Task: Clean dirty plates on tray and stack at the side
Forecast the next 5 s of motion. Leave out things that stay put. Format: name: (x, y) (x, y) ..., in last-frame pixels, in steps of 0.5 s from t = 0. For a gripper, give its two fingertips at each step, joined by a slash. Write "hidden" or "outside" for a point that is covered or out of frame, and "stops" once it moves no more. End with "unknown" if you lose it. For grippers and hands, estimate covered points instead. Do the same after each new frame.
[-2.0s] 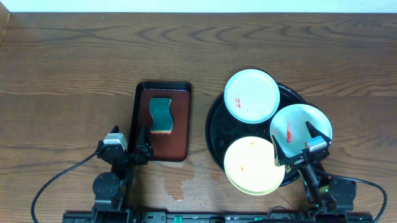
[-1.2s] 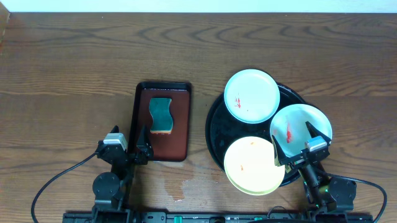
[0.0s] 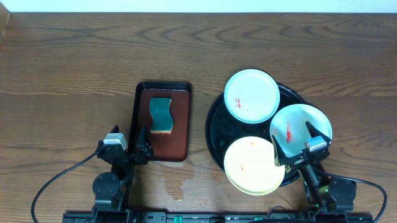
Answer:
green and yellow sponge: (161, 115) (161, 115) (161, 115) (161, 115) (160, 115) (160, 116) (160, 117) (161, 116) (160, 119) (159, 121) (156, 126)
rectangular black water tray: (160, 121) (160, 121) (160, 121) (160, 121) (160, 121) (160, 121) (160, 121) (160, 121) (159, 124) (158, 125) (156, 131)
robot's left gripper: (121, 122)/(149, 124) (121, 122)/(149, 124) (118, 117)/(147, 121) (113, 106)/(144, 104) (142, 112)/(163, 110) (158, 104)/(175, 103) (161, 104)/(172, 103) (152, 114)/(170, 113) (160, 121)/(167, 121) (157, 111)/(168, 110) (160, 117)/(162, 117)
robot's right gripper: (274, 136)/(306, 123) (274, 135)/(306, 123) (273, 135)/(305, 118) (275, 104)/(305, 93) (261, 87)/(284, 84) (237, 104)/(253, 97) (234, 106)/(250, 99) (234, 106)/(250, 99) (232, 111)/(254, 101) (240, 117)/(260, 111) (261, 144)/(277, 147)

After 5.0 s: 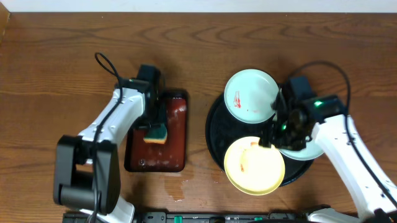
green and yellow sponge: (156, 126) (150, 110) (152, 113) (153, 116) (171, 116) (181, 115) (181, 116) (193, 116) (210, 121) (239, 141) (232, 135)
yellow plate: (254, 165) (254, 165) (248, 153) (241, 140) (240, 143) (240, 142) (240, 143) (242, 144) (243, 145) (241, 145) (238, 142)
pale green plate: (252, 96) (252, 96) (255, 92) (257, 89) (259, 89) (261, 89) (261, 89) (259, 88) (257, 88) (258, 88) (263, 88)
pale green plate: (301, 132) (301, 132) (301, 132) (301, 132) (308, 127) (308, 128) (308, 126) (307, 125) (307, 124) (307, 125) (307, 130)
robot's left gripper: (160, 117)/(162, 117) (153, 100)/(155, 100) (151, 106)/(153, 106) (158, 107)/(159, 107) (177, 108)/(178, 108) (187, 107)/(188, 108) (187, 108)/(189, 108) (188, 108)/(189, 109) (221, 111)/(222, 111) (249, 142)/(250, 142) (232, 133)/(233, 134)
robot's right gripper: (261, 144)/(277, 147) (270, 161)/(284, 165) (275, 165)/(282, 168) (268, 144)/(268, 144) (263, 144)/(277, 144) (264, 154)/(266, 155) (268, 145)/(268, 145) (265, 144)/(275, 143) (269, 147)/(269, 147) stops

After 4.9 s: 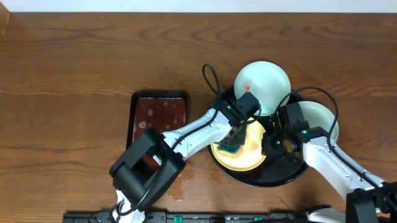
green and yellow sponge: (233, 137) (228, 129) (230, 131) (232, 133) (233, 134) (233, 134) (234, 136) stops
robot's left gripper: (240, 137)/(241, 138) (229, 125)/(230, 126) (261, 132)/(262, 132) (239, 132)/(240, 133) (226, 127)/(231, 129) (241, 125)/(253, 134) (241, 136)/(247, 142) (241, 136)/(252, 145) (241, 133)/(254, 144) (244, 139)/(245, 139) (239, 134)/(254, 145)

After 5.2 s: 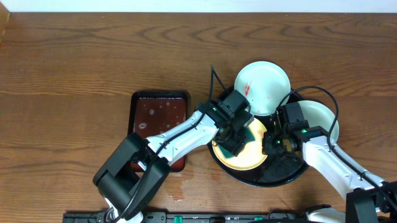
green and yellow sponge: (235, 139) (235, 139) (226, 132) (203, 131) (180, 134) (157, 136) stops
yellow plate: (240, 142) (240, 142) (240, 142) (245, 137) (251, 131) (257, 125) (252, 119) (252, 116) stops
robot's left gripper: (239, 136)/(253, 148) (245, 144)/(246, 145) (234, 133)/(236, 134) (168, 102)/(171, 102) (155, 125)/(167, 123) (151, 127)/(172, 122) stops
robot's right gripper: (268, 147)/(268, 147) (268, 147)/(268, 147) (268, 147)/(268, 147) (267, 144)/(267, 144) (267, 144)/(267, 144) (285, 119)/(285, 119) (280, 107)/(280, 107) (271, 108)/(271, 108) stops

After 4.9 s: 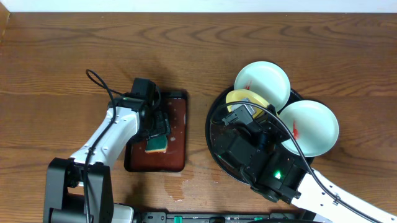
yellow plate: (253, 115) (250, 115) (256, 115) (256, 115) (257, 112) (290, 97) (363, 100) (368, 116) (365, 118) stops
robot's right gripper: (272, 107)/(272, 107) (268, 108)/(268, 108) (274, 104)/(274, 104) (274, 104)/(274, 104) (274, 105)/(274, 105) (324, 98)/(324, 98) outside (396, 122)/outside (339, 114)/(352, 125) (335, 134)/(345, 141) (334, 134)/(338, 136)

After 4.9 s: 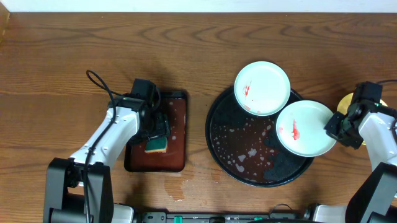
green and yellow sponge: (157, 136) (157, 136) (157, 136) (157, 136) (157, 136) (157, 136) (156, 136) (157, 124) (181, 109) (245, 133) (254, 145)
pale green plate: (308, 128) (308, 126) (285, 127) (261, 148) stops
robot's left gripper: (150, 130)/(172, 125) (150, 130)/(172, 125) (151, 129)/(173, 124) (148, 125)/(171, 120) (146, 123)/(170, 119) (147, 123)/(170, 118) (155, 132)/(169, 129) (163, 131)/(165, 130) (194, 105)/(196, 105) (258, 134)/(259, 134) (262, 149)/(264, 149)
robot's right gripper: (334, 135)/(338, 138) (334, 141)/(334, 141) (312, 130)/(312, 130) (287, 148)/(296, 152) (291, 137)/(301, 139) (287, 147)/(287, 147) stops

